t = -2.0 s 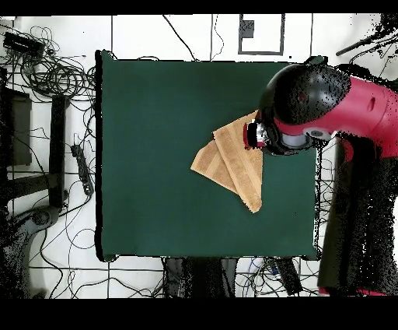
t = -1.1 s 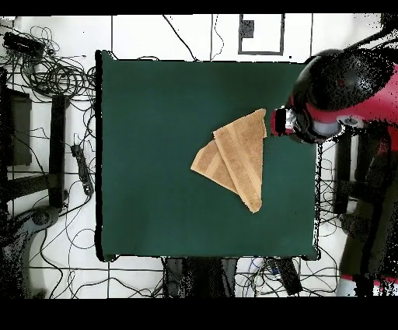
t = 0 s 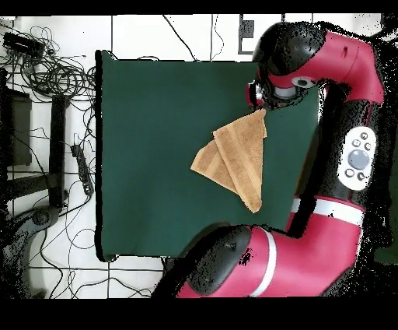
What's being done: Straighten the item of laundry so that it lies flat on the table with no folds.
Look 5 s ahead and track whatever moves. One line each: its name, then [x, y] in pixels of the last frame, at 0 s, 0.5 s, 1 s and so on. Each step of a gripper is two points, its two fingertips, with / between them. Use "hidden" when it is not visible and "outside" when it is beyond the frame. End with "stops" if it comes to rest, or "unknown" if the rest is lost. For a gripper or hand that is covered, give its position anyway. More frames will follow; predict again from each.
gripper: [257, 110]/[272, 110] [236, 109]/[250, 108] [231, 103]/[245, 102] [232, 98]/[246, 97] [228, 97]/[242, 96] [221, 98]/[234, 97] [213, 96]/[227, 95] [205, 95]/[217, 94] [207, 100]/[219, 100] [222, 101]/[234, 101] [234, 94]/[247, 95]

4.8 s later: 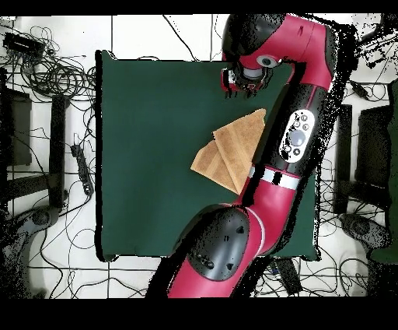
gripper: [232, 96]/[245, 96] [234, 93]/[247, 93] [229, 94]/[242, 94] [220, 94]/[233, 94] [219, 90]/[232, 89] [222, 93]/[235, 92] [235, 97]/[249, 96] [265, 95]/[279, 94] [269, 96]/[283, 96] [255, 94]/[269, 93] [244, 96]/[258, 95]

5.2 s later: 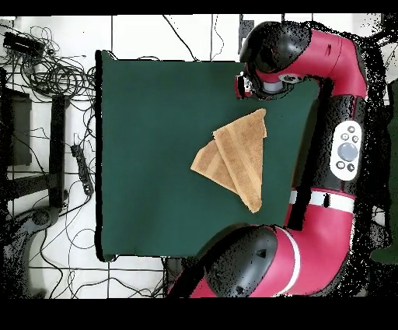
gripper: [243, 98]/[257, 97] [245, 100]/[258, 99] [247, 102]/[260, 102] [246, 107]/[258, 107] [243, 110]/[255, 110] [252, 109]/[264, 109] [274, 109]/[287, 108] [274, 106]/[287, 106] [262, 101]/[274, 100] [255, 101]/[267, 100] [255, 106]/[267, 105]

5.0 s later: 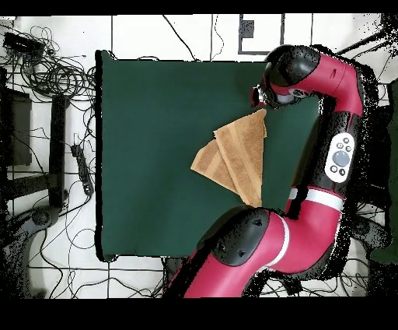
gripper: [255, 106]/[267, 105] [255, 109]/[266, 108] [251, 112]/[263, 111] [248, 111]/[260, 110] [250, 110]/[262, 109] [255, 113]/[267, 112] [255, 112]/[267, 111] [255, 112]/[267, 110] [256, 113]/[267, 111] [257, 113]/[266, 112] [262, 112]/[262, 112]

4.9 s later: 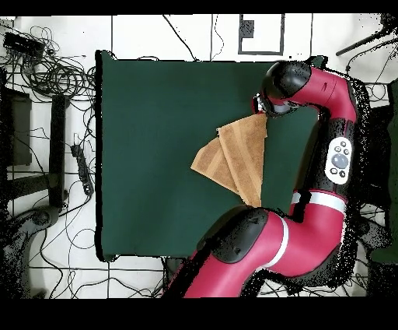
tan folded towel: [236, 157] [236, 157] [236, 157] [237, 156] [241, 154] [245, 151] [248, 148] [249, 147] [249, 147] [250, 145] [251, 144]
gripper: [262, 112]/[262, 112] [262, 112]/[262, 112] [262, 112]/[262, 112] [267, 112]/[267, 112] [277, 115]/[277, 115] [283, 114]/[283, 114] [288, 109]/[288, 109] stops

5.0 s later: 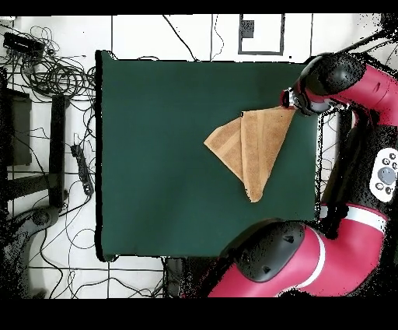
tan folded towel: [251, 144] [251, 145] [251, 147] [250, 148] [256, 147] [261, 145] [264, 143] [264, 141] stops
gripper: [290, 107]/[290, 107] [289, 111]/[289, 111] [285, 121]/[285, 121] [284, 123]/[284, 123] [288, 126]/[288, 126] [295, 131]/[295, 131] [296, 129]/[296, 129] [295, 127]/[295, 127] [295, 119]/[295, 119] [294, 120]/[294, 120] [297, 122]/[297, 122]

